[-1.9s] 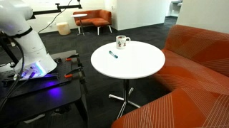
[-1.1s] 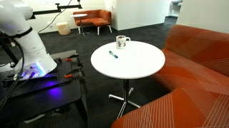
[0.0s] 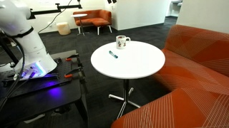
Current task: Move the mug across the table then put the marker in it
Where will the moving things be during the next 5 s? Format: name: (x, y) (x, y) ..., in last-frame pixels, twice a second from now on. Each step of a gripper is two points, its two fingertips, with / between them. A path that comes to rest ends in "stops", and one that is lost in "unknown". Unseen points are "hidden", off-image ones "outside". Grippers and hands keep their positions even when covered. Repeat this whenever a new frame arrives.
gripper: (115, 2)/(111, 3) (118, 13)/(114, 12) (121, 21)/(117, 19) (124, 27)/(119, 25) (124, 29)/(119, 27) (126, 31)/(121, 29) (125, 36)/(121, 34) (124, 39)/(120, 36) (124, 41)/(120, 38) (125, 41)/(121, 39) (125, 41)/(123, 40)

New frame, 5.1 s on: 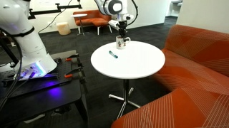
white cartoon-print mug: (122, 42) (123, 42) (123, 42) (126, 43) (128, 44) (132, 46) (135, 49) (138, 51) (141, 54) stops
gripper: (125, 41)/(123, 40) (124, 41)/(124, 41) (125, 41)/(124, 41) (127, 42)/(127, 42) (130, 44)/(130, 43) (133, 46)/(133, 46) (136, 48)/(136, 48) (138, 51)/(138, 50) (140, 53)/(140, 53) (141, 55)/(141, 54) (141, 52)/(143, 49)

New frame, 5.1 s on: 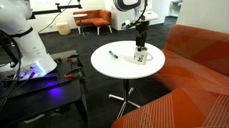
gripper: (140, 51)/(143, 47) (137, 45)/(141, 41) (133, 37)/(139, 33) (133, 24)/(136, 22) (130, 17)/(130, 16) (128, 19)/(124, 19) (124, 22)/(121, 21) (117, 27)/(119, 24) (116, 30)/(119, 26) (114, 33)/(119, 29) (112, 37)/(119, 33)

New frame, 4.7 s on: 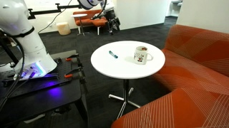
teal marker: (113, 54) (113, 54) (113, 54) (113, 54) (113, 54) (113, 54) (113, 54) (115, 53) (116, 51) (117, 49) (118, 44)
gripper: (113, 35)/(119, 31) (112, 39)/(119, 35) (110, 44)/(118, 41) (110, 48)/(119, 45) (113, 52)/(121, 49) (112, 54)/(121, 51) (111, 54)/(120, 51) (113, 55)/(118, 53) (115, 54)/(117, 53) (116, 50)/(118, 49) (116, 45)/(118, 44)

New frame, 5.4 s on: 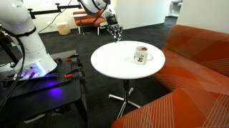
teal marker: (118, 39) (123, 32) (128, 25) (133, 18) (138, 21) (143, 23) (146, 28) (147, 32) (147, 36) (144, 42) (141, 47)
gripper: (118, 41)/(120, 40) (124, 38)/(126, 38) (125, 30)/(127, 29) (132, 20)/(135, 20) (142, 16)/(144, 16) (144, 24)/(146, 24) (145, 30)/(146, 30) (146, 34)/(148, 34) (146, 38)/(147, 38) (146, 42)/(147, 42) (145, 44)/(147, 43)

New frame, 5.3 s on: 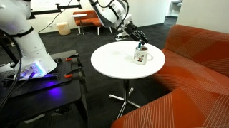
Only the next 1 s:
teal marker: (139, 50) (141, 52) (142, 53)
gripper: (144, 44)/(147, 43) (144, 40)/(150, 38) (145, 34)/(152, 31)

